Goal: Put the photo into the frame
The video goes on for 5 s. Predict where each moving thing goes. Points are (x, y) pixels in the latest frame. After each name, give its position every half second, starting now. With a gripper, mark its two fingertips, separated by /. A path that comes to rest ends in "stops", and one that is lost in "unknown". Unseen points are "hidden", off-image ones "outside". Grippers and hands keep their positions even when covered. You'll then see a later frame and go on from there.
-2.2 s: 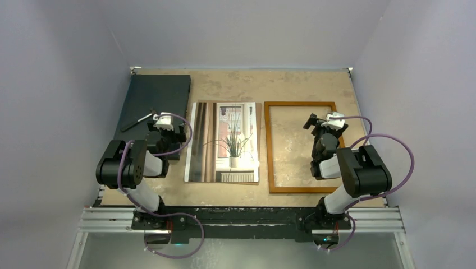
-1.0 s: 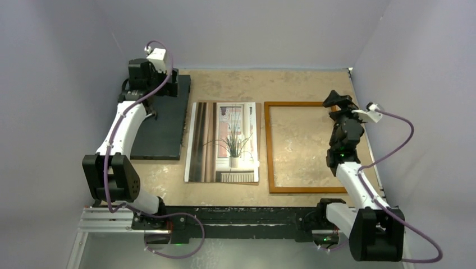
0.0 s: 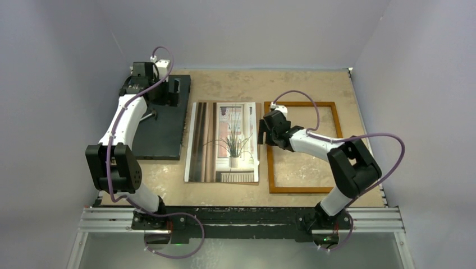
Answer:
wooden picture frame: (303, 147) (303, 146) (294, 129) (277, 104) (255, 93) (241, 91) (232, 93) (234, 103) (244, 114) (253, 124) (262, 135)
robot's left gripper: (159, 100)/(180, 102) (155, 101)/(177, 103) (166, 110)/(187, 109) (197, 111)/(215, 111) (231, 116)/(244, 115) (235, 116)/(248, 115) (232, 120)/(235, 119) (218, 117)/(221, 117) (213, 119)/(223, 118) (207, 120)/(219, 124) (209, 126)/(218, 132)
robot's right gripper: (262, 139)/(279, 140) (268, 140)/(270, 140) (260, 112)/(263, 113) (248, 87)/(251, 88) (246, 70)/(247, 72) (237, 64)/(237, 67) (237, 72)/(236, 74) (251, 80)/(253, 84) (276, 88)/(279, 91) (291, 101)/(294, 104) (298, 121)/(304, 124)

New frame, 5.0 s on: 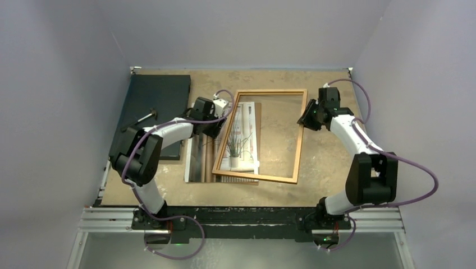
wooden picture frame: (262, 135) (262, 138) (262, 140) (262, 140) (263, 140) (275, 142) (295, 144) (304, 144) stops
robot's left gripper: (209, 127)/(219, 133) (210, 129)/(219, 135) (193, 105)/(207, 111) (177, 109)/(192, 111) (186, 125)/(199, 128) (199, 133)/(207, 138) (202, 135)/(210, 139) (202, 135)/(210, 139) (202, 122)/(214, 128) (181, 98)/(199, 109) (178, 110)/(195, 119)
robot's right gripper: (298, 122)/(304, 125) (302, 125)/(311, 129) (253, 110)/(273, 115) (222, 125)/(238, 125) (225, 125)/(236, 125) (232, 128)/(236, 128) (257, 133)/(260, 133) (268, 134)/(271, 134) (266, 131)/(274, 131) (267, 106)/(287, 110) (257, 117)/(275, 120)

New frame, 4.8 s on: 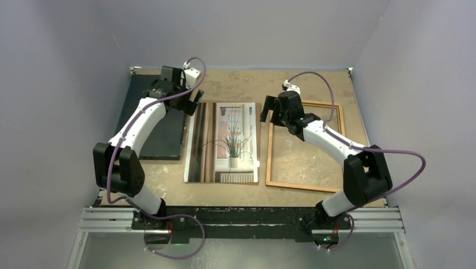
robot's left gripper: (175, 99)/(194, 110) (184, 125)/(198, 135) (191, 134)/(200, 142) (195, 134)/(203, 141) (200, 136)/(205, 140) (206, 137)/(208, 139) (210, 137)/(211, 138) (208, 138)/(211, 141) (184, 131)/(188, 135) (189, 135)/(192, 138) (194, 135)/(196, 138)
robot's right gripper: (262, 115)/(281, 119) (246, 130)/(264, 132) (246, 134)/(263, 136) (245, 135)/(262, 139) (243, 136)/(259, 141) (241, 139)/(256, 143) (237, 138)/(252, 143) (245, 140)/(261, 146) (245, 141)/(262, 147) (243, 139)/(259, 145) (249, 135)/(264, 142)

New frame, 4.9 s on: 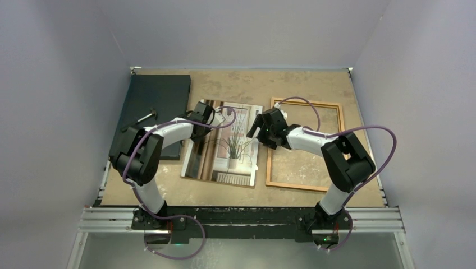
wooden picture frame: (306, 144) (306, 144) (316, 145) stops
robot's left gripper: (194, 135)/(196, 138) (196, 130)/(199, 133) (187, 126)/(189, 129) (192, 126)/(194, 128) (193, 127)/(194, 129) stops
robot's right gripper: (249, 135)/(264, 143) (252, 129)/(267, 137) (259, 127)/(275, 135) (253, 122)/(269, 130) (248, 121)/(262, 129) (247, 125)/(262, 134) (248, 128)/(262, 136) (244, 116)/(258, 124) (239, 120)/(251, 127) (242, 116)/(250, 122) (247, 116)/(251, 120)

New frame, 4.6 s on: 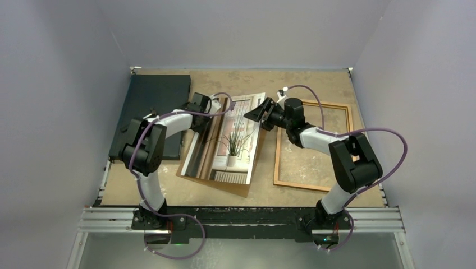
photo of a potted plant: (224, 138) (223, 138) (222, 137) (222, 137) (222, 136) (223, 137) (230, 143) (236, 147) stops
brown backing board: (223, 148) (224, 148) (224, 149) (224, 149) (224, 149) (224, 149) (226, 150) (230, 151) (234, 152) stops
clear plastic sheet: hidden hidden hidden hidden hidden (246, 128) (280, 106) (291, 94) (282, 89) (270, 86) (258, 83)
robot's left gripper: (195, 127)/(196, 128) (195, 129)/(197, 130) (195, 129)/(197, 130) (195, 129)/(196, 130) (195, 128)/(196, 130) (195, 128)/(197, 130) (197, 127)/(200, 129) (196, 117)/(210, 129) (212, 103)/(227, 111) (215, 103)/(225, 105) (216, 103)/(225, 105)
robot's right gripper: (245, 115)/(251, 121) (248, 115)/(252, 119) (252, 114)/(254, 116) (254, 115)/(255, 116) (260, 112)/(260, 112) (273, 103)/(273, 103) (304, 72)/(304, 72) (309, 67)/(309, 67) (294, 64)/(294, 64) (287, 66)/(287, 66) (284, 71)/(284, 71)

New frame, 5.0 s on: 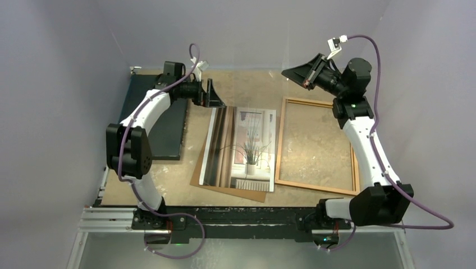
photo of a potted plant: (239, 149) (239, 149) (239, 149) (239, 148) (235, 141) (228, 129) stops
brown backing board: (234, 152) (234, 152) (234, 152) (234, 152) (231, 145) (225, 134) stops
clear plastic sheet: (257, 83) (276, 89) (294, 95) (304, 99) (306, 98) (309, 92) (319, 85) (328, 93) (329, 100) (327, 104) (326, 108)
robot's left gripper: (215, 103)/(225, 105) (202, 119)/(214, 123) (227, 130)/(236, 142) (229, 139)/(235, 153) (223, 132)/(230, 145) (212, 122)/(222, 137) (250, 112)/(263, 125) (261, 128)/(274, 141) (262, 127)/(274, 139) (264, 127)/(278, 139) (272, 128)/(285, 139)
robot's right gripper: (283, 71)/(283, 71) (279, 75)/(279, 75) (299, 82)/(299, 82) (318, 77)/(318, 77) (318, 77)/(318, 77) (321, 65)/(321, 65) (335, 62)/(335, 62) (346, 73)/(346, 73) (344, 81)/(344, 81) (344, 83)/(344, 83) (342, 86)/(342, 86)

